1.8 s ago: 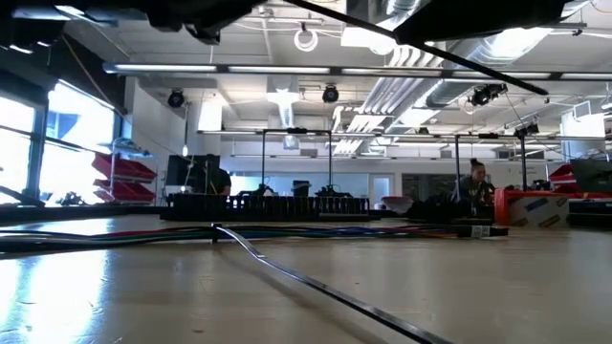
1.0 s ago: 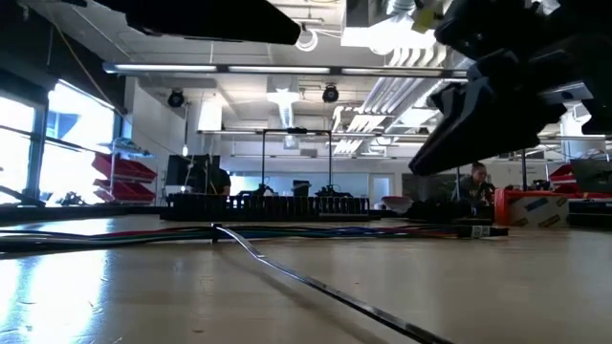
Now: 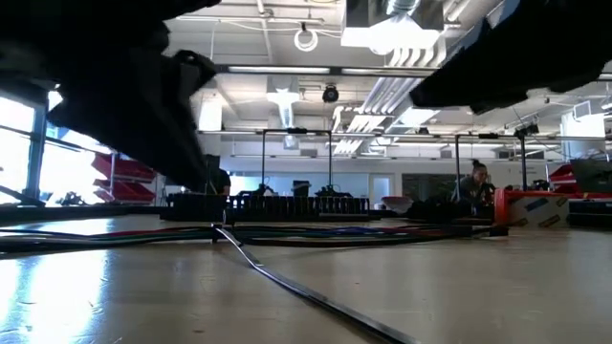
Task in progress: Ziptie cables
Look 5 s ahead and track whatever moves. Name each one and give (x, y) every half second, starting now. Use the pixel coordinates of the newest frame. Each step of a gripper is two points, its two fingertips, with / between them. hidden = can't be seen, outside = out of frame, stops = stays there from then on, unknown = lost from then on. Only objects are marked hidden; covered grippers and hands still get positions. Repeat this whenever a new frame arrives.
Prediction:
multicolored cable bundle: (239, 234) (239, 234) (239, 234) (239, 234) (239, 234) (239, 234) (239, 234) (247, 225) (260, 209) (273, 194) (266, 216)
black zip tie: (344, 244) (344, 244) (505, 246) (569, 246) hidden hidden hidden hidden hidden hidden hidden
black zip tie with long glossy tail: (292, 285) (292, 285) (296, 284) (298, 284) (298, 284) (298, 284) (298, 284) (298, 280) (297, 274) (296, 268) (310, 277)
robot's left gripper: (207, 180)/(202, 182) (282, 152)/(282, 152) (336, 207)/(335, 207) (355, 143)/(354, 143) (337, 158)/(336, 158) (350, 151)/(350, 151) (417, 165)/(423, 171) (390, 219)/(399, 220) (380, 258)/(381, 259) (414, 154)/(414, 154) (416, 145)/(421, 138)
robot's right gripper: (422, 94)/(417, 99) (498, 8)/(488, 18) (481, 21)/(474, 30) outside outside outside outside outside outside outside outside

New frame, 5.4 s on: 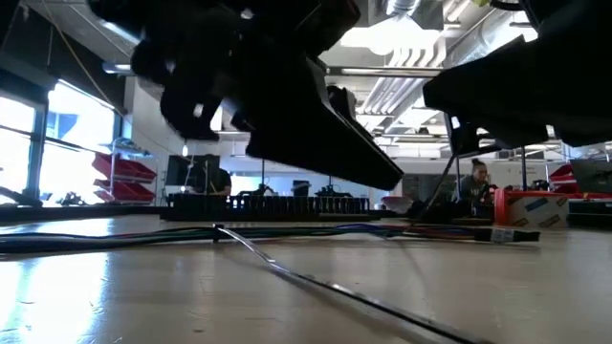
multicolored cable bundle: (260, 233) (260, 233) (266, 233) (252, 232) (249, 232) (251, 232) (251, 232) (239, 232) stops
black zip tie: (440, 186) (430, 180) (455, 196) (442, 205) (430, 196) (415, 194) (443, 205) (391, 208) (379, 219) (378, 223) (377, 227)
black zip tie with long glossy tail: (320, 284) (320, 284) (323, 285) (359, 286) (378, 283) (376, 285) (376, 285) (390, 276) stops
robot's left gripper: (403, 176)/(396, 179) (434, 160)/(447, 171) (454, 146)/(455, 146) (442, 180)/(443, 181) (439, 160)/(452, 166) (438, 138)/(450, 142) (441, 131)/(441, 131) (417, 131)/(417, 131) (411, 154)/(412, 154) (407, 169)/(407, 169) (405, 199)/(405, 199)
robot's right gripper: (437, 92)/(437, 92) (422, 71)/(422, 71) (417, 83)/(417, 83) (411, 103)/(408, 105) (419, 86)/(419, 86) (396, 76)/(396, 76) (395, 104)/(395, 104) (397, 89)/(391, 104) (409, 27)/(400, 57) (356, 125)/(356, 126) (368, 159)/(374, 165)

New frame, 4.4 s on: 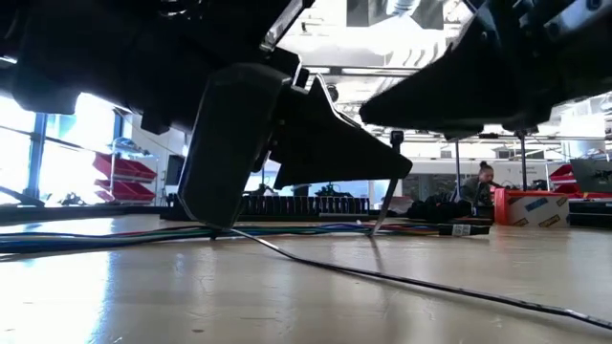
black zip tie: (379, 222) (377, 226) (376, 230) (375, 234) (376, 231) (376, 229) (385, 227) (390, 229) (389, 229) stops
robot's left gripper: (408, 166)/(408, 166) (405, 199)/(405, 199) (405, 202)/(405, 202) (405, 202)/(405, 202) (402, 197)/(402, 197) (360, 105)/(360, 105) (367, 115)/(367, 115) (333, 203)/(322, 206) (425, 229)/(433, 245) (418, 278)/(422, 297) (411, 279)/(414, 289)
robot's right gripper: (362, 117)/(362, 118) (361, 125)/(365, 130) (349, 210)/(363, 220) (343, 223)/(352, 234) (349, 234)/(350, 235) (344, 207)/(344, 207) (365, 178)/(365, 178) (366, 180)/(366, 180) (363, 174)/(363, 174) stops

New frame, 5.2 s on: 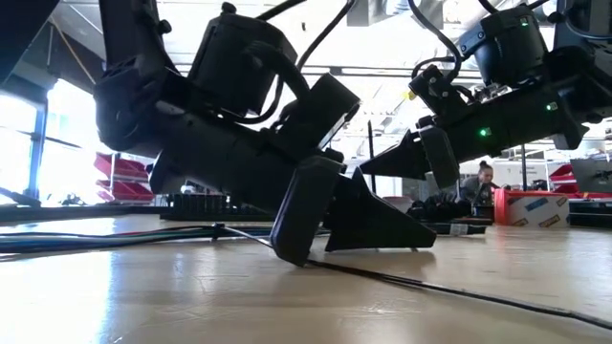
black zip tie: (384, 229) (381, 224) (382, 209) (387, 202) (389, 199) (390, 199) stops
robot's left gripper: (410, 279)/(413, 283) (394, 236)/(394, 236) (384, 170)/(384, 170) (389, 157)/(389, 157) (389, 159)/(389, 159) (388, 163)/(388, 163) (389, 162)/(389, 162) (389, 162)/(389, 162) (390, 160)/(390, 160) (391, 158)/(391, 158) (392, 155)/(392, 155)
robot's right gripper: (360, 170)/(360, 170) (363, 179)/(363, 179) (364, 184)/(364, 184) (368, 182)/(368, 182) (367, 174)/(367, 174) (368, 177)/(368, 177) (369, 181)/(369, 181) (367, 180)/(367, 180) (374, 186)/(374, 186) (376, 180)/(376, 180) (366, 173)/(366, 173)

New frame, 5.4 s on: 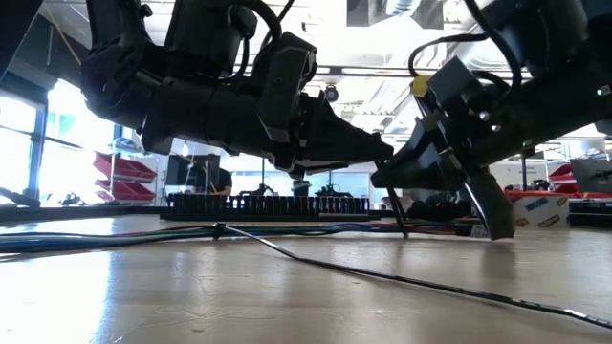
robot's left gripper: (392, 155)/(392, 155) (393, 155)/(393, 155) (393, 154)/(393, 154) (394, 150)/(394, 150) (394, 153)/(394, 153) (393, 163)/(393, 163) (394, 162)/(394, 162) (393, 164)/(394, 162) (404, 177)/(413, 168) (405, 172)/(408, 170) (403, 166)/(403, 166)
robot's right gripper: (373, 184)/(373, 184) (372, 177)/(372, 177) (379, 181)/(379, 181) (376, 172)/(376, 172) (370, 161)/(370, 161) (367, 165)/(366, 164) (374, 187)/(369, 166) (379, 193)/(376, 179) (377, 187)/(377, 187) (377, 187)/(377, 187) (374, 179)/(374, 179)

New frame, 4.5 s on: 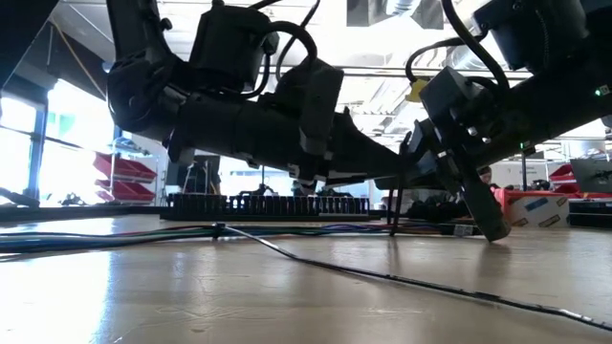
black zip tie: (396, 191) (395, 190) (394, 189) (391, 189) (382, 188) stops
robot's left gripper: (405, 172)/(408, 170) (403, 166)/(403, 166) (405, 155)/(405, 155) (376, 166)/(376, 166) (362, 155)/(362, 155) (363, 158)/(363, 158) stops
robot's right gripper: (377, 187)/(377, 187) (374, 179)/(374, 179) (379, 199)/(376, 183) (382, 208)/(380, 198) (374, 201)/(373, 193) (373, 198)/(373, 195) (361, 193)/(360, 175) (368, 189)/(365, 165) (379, 162)/(377, 138) (386, 184)/(383, 168) (385, 180)/(385, 180)

